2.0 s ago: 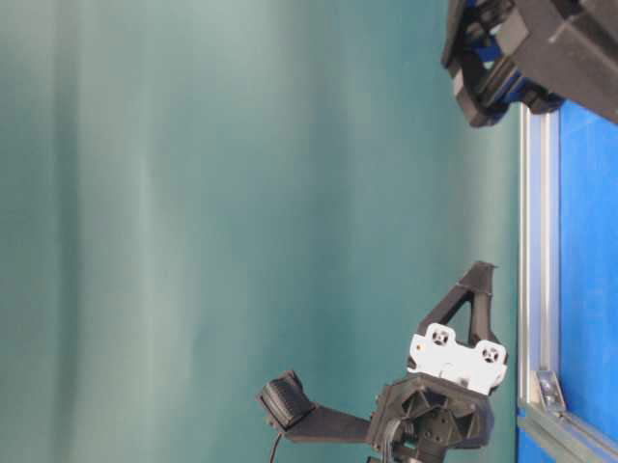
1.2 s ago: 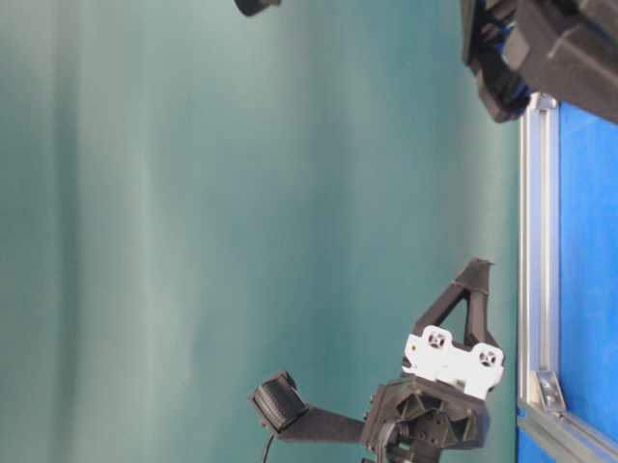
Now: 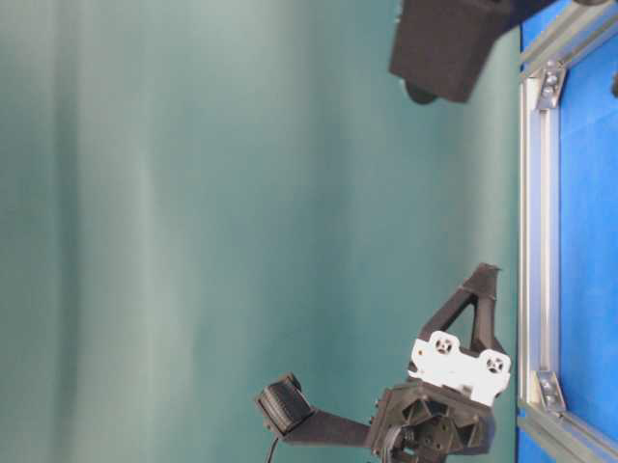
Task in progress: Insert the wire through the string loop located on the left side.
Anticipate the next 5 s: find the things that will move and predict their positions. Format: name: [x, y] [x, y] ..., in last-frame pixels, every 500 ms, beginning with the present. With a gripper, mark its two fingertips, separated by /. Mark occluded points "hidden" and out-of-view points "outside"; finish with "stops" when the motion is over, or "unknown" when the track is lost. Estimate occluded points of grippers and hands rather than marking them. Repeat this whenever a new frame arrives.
black wire with USB plug: hidden hidden hidden hidden hidden hidden hidden hidden hidden [610, 317] [606, 339]
right gripper: outside outside outside outside outside outside outside outside outside [615, 252]/[608, 254] [610, 280]/[601, 284]

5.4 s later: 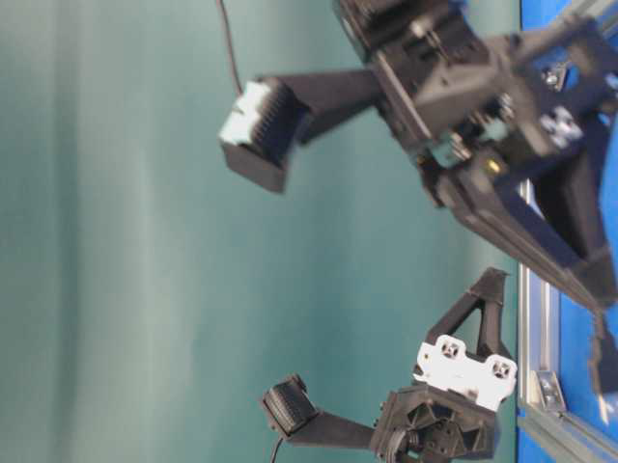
black wire with USB plug: [604, 357] [609, 410] [609, 410] [609, 410] [609, 410] [609, 411] [609, 412] hidden hidden hidden hidden
left gripper: [498, 271]/[493, 268] [498, 271]/[493, 268] [498, 271]/[493, 268] [498, 271]/[493, 268] [498, 271]/[493, 268] [498, 271]/[493, 268] [498, 271]/[493, 268] [498, 271]/[493, 268] [498, 271]/[493, 268] [487, 344]/[483, 341] outside
right gripper: [606, 303]/[596, 308] [615, 366]/[605, 368] [615, 366]/[605, 368] [615, 366]/[605, 368] [615, 366]/[605, 368] [615, 366]/[605, 369] [615, 367]/[605, 370] [616, 443]/[609, 445] outside outside outside

